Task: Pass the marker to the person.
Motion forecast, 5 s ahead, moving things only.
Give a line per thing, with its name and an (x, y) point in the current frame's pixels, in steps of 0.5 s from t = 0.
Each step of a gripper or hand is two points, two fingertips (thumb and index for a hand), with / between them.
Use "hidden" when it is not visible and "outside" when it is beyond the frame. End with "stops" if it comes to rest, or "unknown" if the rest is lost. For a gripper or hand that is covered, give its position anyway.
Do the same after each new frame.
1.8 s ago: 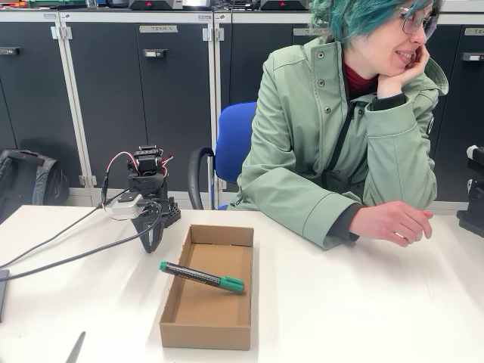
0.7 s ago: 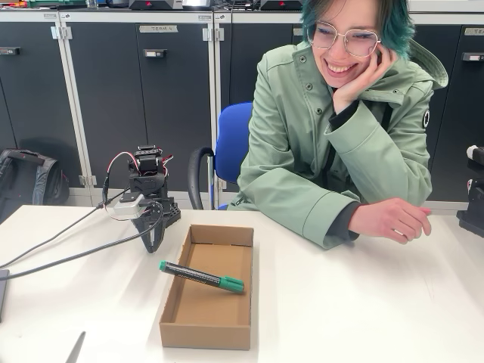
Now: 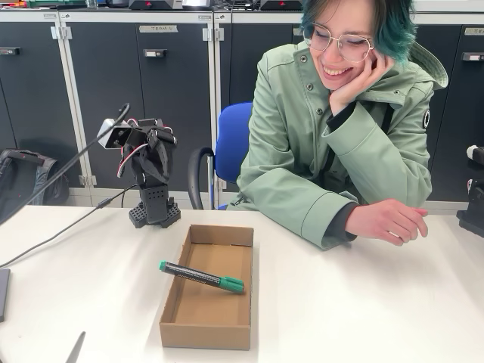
hand on the left: (427, 213)/(424, 236) (425, 214)/(423, 237) (423, 205)/(423, 230) (421, 209)/(423, 233) (414, 204)/(423, 230) (374, 206)/(406, 221) (327, 211)/(384, 212) (305, 213)/(375, 210) (305, 210)/(375, 212) (304, 207)/(376, 215) (305, 208)/(377, 220)
hand on the right: (388, 65)/(389, 49) (387, 64)/(389, 48) (399, 54)/(408, 33) (396, 57)/(399, 37) (392, 64)/(393, 47) (390, 66)/(391, 49) (389, 65)/(391, 48) (391, 64)/(394, 46) (397, 63)/(402, 45) (403, 62)/(410, 43) (411, 64)/(420, 45)
gripper: (171, 177)/(172, 176) (178, 104)/(178, 103) (216, 72)/(216, 71) (240, 159)/(240, 158) (227, 200)/(227, 199) (208, 229)/(215, 227) (193, 244)/(208, 240) (191, 256)/(206, 253) (193, 262)/(203, 262) (201, 263)/(209, 264) (197, 266)/(204, 271)

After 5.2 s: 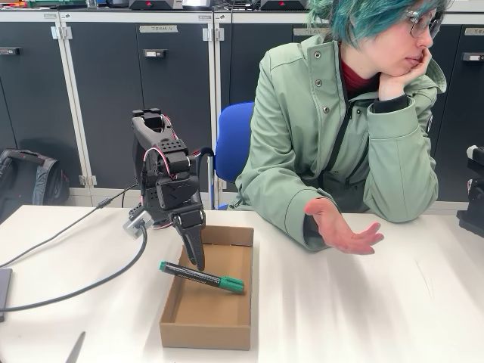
green-capped black marker: (202, 278) (202, 278) (204, 276) (207, 273) (210, 271) (210, 279) (211, 289) (211, 296) stops
hand on the left: (306, 211)/(378, 224) (303, 210)/(376, 222) (301, 209)/(374, 221) (300, 209)/(373, 219) (300, 208)/(372, 218) (301, 208)/(373, 219) (302, 209)/(374, 219) (302, 209)/(375, 220) (300, 209)/(374, 219) (298, 209)/(372, 217) (297, 208)/(371, 216)
hand on the right: (416, 67)/(425, 48) (415, 67)/(424, 48) (410, 66)/(417, 48) (404, 66)/(407, 48) (397, 65)/(398, 48) (401, 66)/(404, 48) (407, 66)/(414, 48) (411, 66)/(420, 47) (409, 65)/(418, 46) (406, 64)/(414, 45) (402, 63)/(408, 44)
gripper: (194, 268)/(201, 273) (184, 276)/(190, 284) (183, 279)/(187, 285) (182, 278)/(183, 278) (183, 278)/(184, 280) (183, 281)/(189, 286) (189, 285)/(195, 290) (192, 296)/(198, 305) (195, 306)/(201, 318) (193, 303)/(195, 311) (191, 306)/(192, 310)

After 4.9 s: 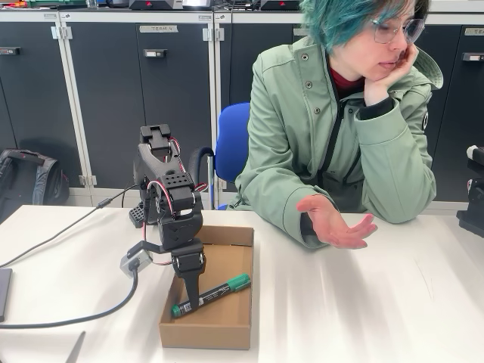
hand on the right: (404, 63)/(411, 44) (398, 62)/(398, 43) stops
gripper: (191, 305)/(192, 310) (194, 302)/(195, 306) (210, 277)/(210, 277) (209, 281)/(212, 287) (202, 310)/(206, 318) (197, 311)/(200, 320) (190, 303)/(192, 315) (189, 302)/(190, 308) (194, 296)/(196, 301) (211, 278)/(211, 279) (208, 290)/(210, 297)

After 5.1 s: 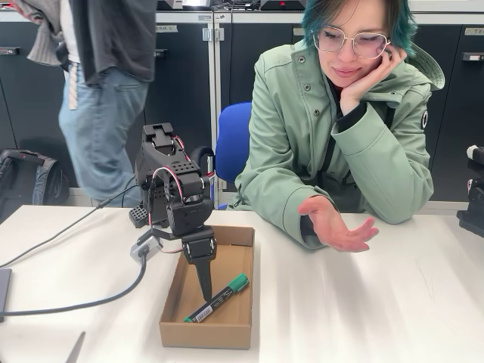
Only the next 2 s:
green-capped black marker: (216, 299) (214, 295) (212, 290) (212, 290) (207, 294)
hand on the left: (299, 212)/(372, 219) (300, 213)/(373, 221) (301, 213)/(374, 223) (310, 194)/(368, 213) (295, 197)/(334, 214)
hand on the right: (396, 64)/(396, 45) (396, 64)/(395, 46) (396, 65)/(395, 47) (408, 64)/(408, 46) (413, 64)/(412, 45)
gripper: (206, 295)/(209, 303) (193, 315)/(197, 327) (196, 296)/(198, 302) (204, 299)/(208, 302) (200, 308)/(206, 310)

